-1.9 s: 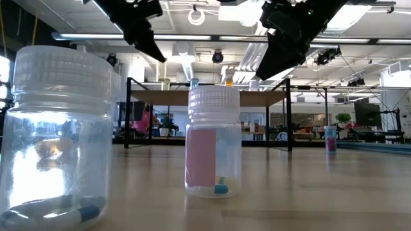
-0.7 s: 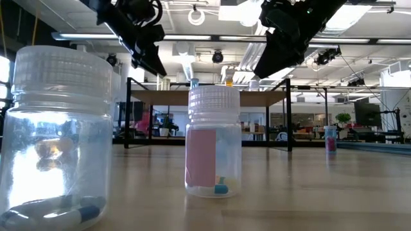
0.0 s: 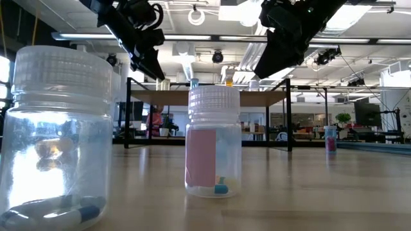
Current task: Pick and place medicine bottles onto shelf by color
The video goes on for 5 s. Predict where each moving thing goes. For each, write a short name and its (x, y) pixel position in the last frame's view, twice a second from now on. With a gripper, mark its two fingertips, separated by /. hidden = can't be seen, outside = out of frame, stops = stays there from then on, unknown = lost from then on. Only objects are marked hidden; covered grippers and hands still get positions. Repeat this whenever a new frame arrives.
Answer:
clear bottle with pink pills: (331, 140) (331, 140) (331, 140) (331, 140) (331, 140) (331, 140) (331, 140) (331, 140) (321, 143) (307, 147) (305, 147)
robot's left gripper: (161, 80)/(163, 79) (164, 72)/(167, 69) (159, 50)/(162, 46) (154, 55)/(156, 50) (147, 70)/(148, 64) (143, 74)/(143, 68) (146, 69)/(144, 63) stops
robot's right gripper: (255, 74)/(259, 78) (255, 74)/(259, 78) (257, 53)/(262, 58) (287, 48)/(294, 50) (319, 85)/(328, 85) (327, 105)/(339, 106) (322, 113)/(335, 114) (321, 119)/(335, 119) (321, 127)/(334, 126) (322, 131)/(335, 129) (317, 136)/(329, 133)

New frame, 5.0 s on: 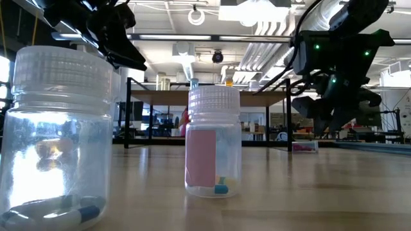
clear bottle with pink pills: (305, 147) (305, 147) (305, 147) (305, 147) (305, 147) (305, 147) (305, 147) (305, 147) (315, 147) (297, 129) (265, 103)
robot's right gripper: (317, 136)/(329, 133) (319, 132)/(324, 127) (316, 127)/(319, 124) (325, 127)/(326, 124) (313, 130)/(315, 126) (312, 143)/(315, 137) (312, 150)/(316, 145) (312, 152)/(315, 150) (317, 153)/(320, 151) (318, 138)/(321, 138) (252, 73)/(251, 74)

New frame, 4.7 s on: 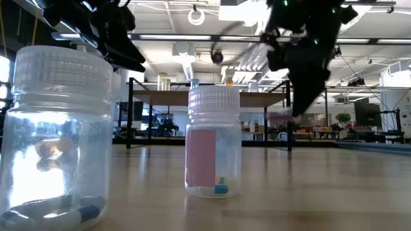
clear bottle with pink pills: (283, 118) (253, 93) (223, 68) (206, 69) (203, 64) (201, 61) (198, 59) (199, 57) stops
robot's left gripper: (145, 70)/(144, 62) (146, 67)/(147, 57) (160, 62)/(161, 49) (173, 70)/(174, 56) (183, 67)/(184, 51) (193, 72)/(194, 55) (198, 64)/(198, 52) (198, 61)/(198, 53) (199, 64)/(199, 57) stops
robot's right gripper: (294, 117)/(295, 118) (239, 59)/(237, 59) (229, 66)/(225, 60) (217, 76)/(211, 68) (212, 69)/(206, 62) (208, 64)/(203, 57) (209, 64)/(203, 56) (208, 66)/(200, 53) (204, 58)/(199, 43) (211, 57)/(209, 43) (220, 53)/(220, 40)

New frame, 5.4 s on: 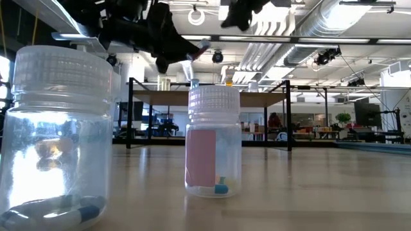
clear bottle with pink pills: (198, 51) (205, 25) (201, 1) (204, 0) (204, 0) (205, 2) (207, 4) (213, 16) (207, 20) (195, 63) (193, 80)
robot's left gripper: (198, 56)/(199, 52) (206, 32)/(206, 27) (209, 2)/outside outside outside (209, 2)/outside (206, 11)/(208, 0) (174, 2)/outside (151, 6)/outside (148, 24)/(145, 13) (148, 24)/(145, 13)
robot's right gripper: (221, 25)/(226, 18) outside outside outside outside outside outside (210, 6)/(212, 10) (204, 12)/(206, 16) (190, 54)/(194, 57) (188, 74)/(192, 76)

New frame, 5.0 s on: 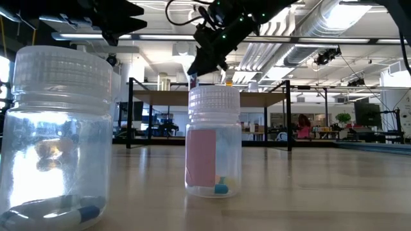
robot's left gripper: (148, 24)/(145, 13) (148, 24)/(145, 13) (148, 24)/(145, 13) (148, 24)/(145, 14) (144, 41)/(142, 32) (121, 79)/(122, 66) (119, 38)/(116, 16) (100, 57)/(105, 41) (61, 96)/(70, 89) (44, 123)/(55, 118) (40, 144)/(53, 143)
robot's right gripper: (188, 74)/(192, 76) (188, 77)/(192, 80) (190, 79)/(194, 82) (188, 72)/(194, 75) (201, 60)/(205, 64) (208, 57)/(210, 63) (218, 63)/(220, 66) (230, 70)/(232, 69) stops

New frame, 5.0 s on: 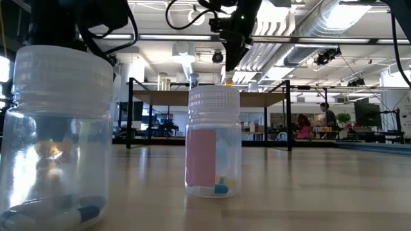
amber pill bottle: (55, 148) (55, 148) (57, 146) (153, 116) (195, 81) (219, 47) (225, 27) (226, 20) (226, 16) stops
robot's left gripper: (40, 144)/(53, 143) (28, 159)/(36, 163) (54, 157)/(54, 158) (153, 125)/(154, 124) (201, 94)/(203, 92) (227, 50)/(228, 47) (230, 36)/(232, 33) (232, 23)/(234, 19) (231, 24)/(234, 20) (232, 23)/(234, 20) (229, 29)/(234, 21)
robot's right gripper: (227, 71)/(231, 70) (228, 71)/(231, 70) (233, 65)/(236, 66) (234, 33)/(235, 39) (233, 23)/(234, 31) (233, 12)/(230, 21) (225, 0)/(221, 10) (227, 2)/(223, 12) (227, 2)/(223, 12) (225, 6)/(224, 12) (225, 9)/(224, 15)

